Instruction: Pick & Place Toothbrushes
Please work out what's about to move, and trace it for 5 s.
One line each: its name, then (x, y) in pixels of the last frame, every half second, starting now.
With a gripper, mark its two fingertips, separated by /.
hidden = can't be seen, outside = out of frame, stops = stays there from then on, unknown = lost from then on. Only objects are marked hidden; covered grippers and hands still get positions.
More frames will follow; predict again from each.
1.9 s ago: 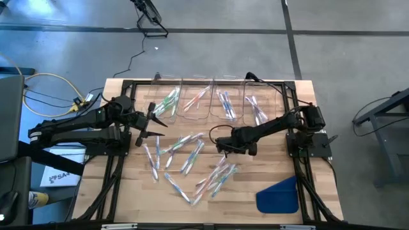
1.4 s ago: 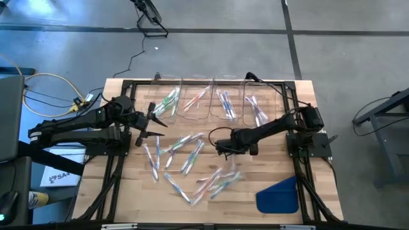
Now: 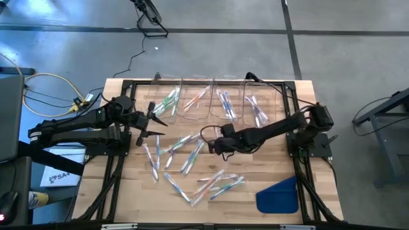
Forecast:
wrapped purple toothbrush: (222, 143) (233, 128) (243, 117) (251, 112) (256, 109) (257, 111) (256, 111) (253, 111) stops
robot's left gripper: (168, 127)/(165, 134) (168, 125)/(166, 133) (168, 125)/(166, 133) (169, 118)/(168, 126) (169, 118)/(168, 126) (169, 115)/(168, 123) stops
robot's right gripper: (218, 141)/(219, 141) (221, 124)/(221, 124) (244, 107)/(245, 107) (254, 98)/(254, 98) (256, 100)/(256, 100) (258, 104)/(258, 103) (256, 105)/(256, 105) (253, 105)/(255, 104) (251, 101)/(256, 100) (245, 98)/(246, 97) (240, 109)/(240, 109)

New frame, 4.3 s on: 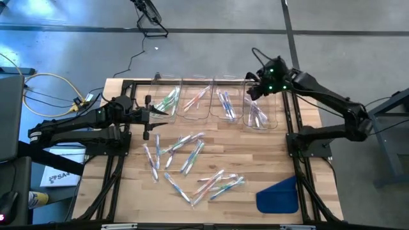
robot's left gripper: (169, 115)/(168, 123) (169, 115)/(168, 123) (169, 115)/(168, 123) (168, 115)/(168, 123) (168, 116)/(168, 124) (166, 123)/(165, 130) (170, 134)/(168, 140) (173, 126)/(172, 133) (168, 131)/(167, 138) (164, 141)/(161, 148) (165, 142)/(162, 149)
robot's right gripper: (247, 92)/(250, 91) (241, 109)/(242, 108) (239, 106)/(239, 106) (232, 112)/(232, 111) (229, 122)/(230, 121) (223, 125)/(224, 124) (222, 127)/(223, 126) (223, 126)/(223, 125) stops

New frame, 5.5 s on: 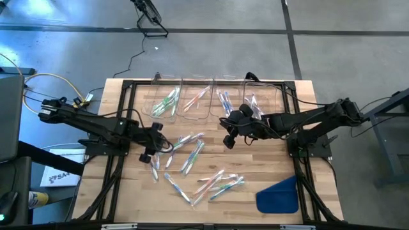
wrapped green toothbrush: (175, 145) (175, 145) (175, 145) (175, 145) (175, 145) (175, 145) (167, 148) (168, 145) (178, 135) (189, 123) (201, 111)
robot's left gripper: (165, 144)/(163, 151) (166, 145)/(163, 152) (165, 146)/(163, 152) (165, 146)/(163, 153) (165, 148)/(164, 155) (165, 150)/(164, 156) (165, 153)/(165, 153) (167, 149)/(167, 149) (171, 132)/(171, 132) (189, 120)/(189, 121) (198, 113)/(198, 113)
robot's right gripper: (221, 123)/(221, 122) (221, 123)/(221, 122) (221, 123)/(221, 122) (221, 123)/(221, 122) (221, 123)/(221, 122) (221, 123)/(221, 122) (221, 123)/(221, 122) (221, 123)/(221, 122) (224, 121)/(225, 120) (232, 122)/(233, 121) (224, 112)/(224, 111)

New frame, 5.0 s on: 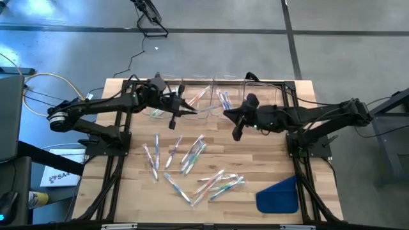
wrapped green toothbrush: (201, 111) (201, 110) (201, 110) (201, 110) (201, 110) (198, 98) (181, 84) (166, 87) (166, 92) (166, 95) (166, 98)
robot's left gripper: (198, 113)/(198, 113) (198, 112)/(198, 113) (198, 112)/(198, 113) (198, 112)/(198, 113) (198, 112)/(198, 113) (195, 100)/(195, 101) (170, 90)/(170, 91) (154, 95)/(155, 95) (155, 102)/(155, 103) stops
robot's right gripper: (224, 112)/(224, 111) (210, 112)/(213, 106) (202, 113)/(205, 105) (203, 110)/(204, 108) (203, 110)/(203, 109) (206, 112)/(208, 104) (210, 120)/(212, 111) stops

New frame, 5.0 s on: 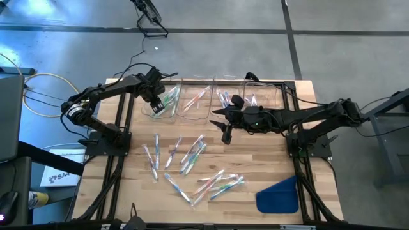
robot's left gripper: (155, 100)/(158, 103) (163, 92)/(164, 97) (167, 87)/(168, 92) (155, 99)/(156, 105) (146, 113)/(147, 119) (145, 130)/(147, 135) (145, 137)/(147, 141) (149, 140)/(151, 145) (149, 142)/(151, 147) (153, 143)/(154, 148) (152, 146)/(154, 151)

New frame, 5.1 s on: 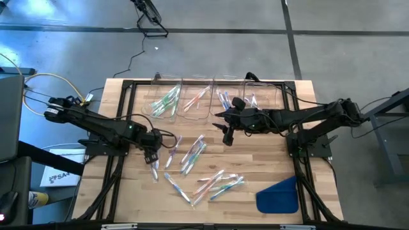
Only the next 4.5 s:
wrapped blue toothbrush: (157, 152) (157, 153) (155, 153) (154, 154) (153, 154) (161, 148) (180, 135) (193, 118) (199, 120) (204, 123)
wrapped white and blue toothbrush: (151, 162) (151, 162) (147, 161) (140, 158) (135, 154) (135, 151) stops
robot's left gripper: (152, 145)/(155, 152) (155, 144)/(159, 151) (154, 147)/(158, 153) (154, 148)/(158, 154) (157, 151)/(157, 151) (168, 150)/(168, 150) (189, 127)/(189, 128) (200, 120)/(200, 121) (206, 123)/(206, 124) (212, 128)/(212, 128)
robot's right gripper: (213, 123)/(216, 115) (213, 123)/(216, 115) (213, 123)/(216, 115) (213, 123)/(216, 115) (213, 123)/(216, 115) (213, 124)/(216, 116) (223, 129)/(224, 120) (221, 127)/(222, 118) (206, 127)/(208, 117) (206, 127)/(207, 117)

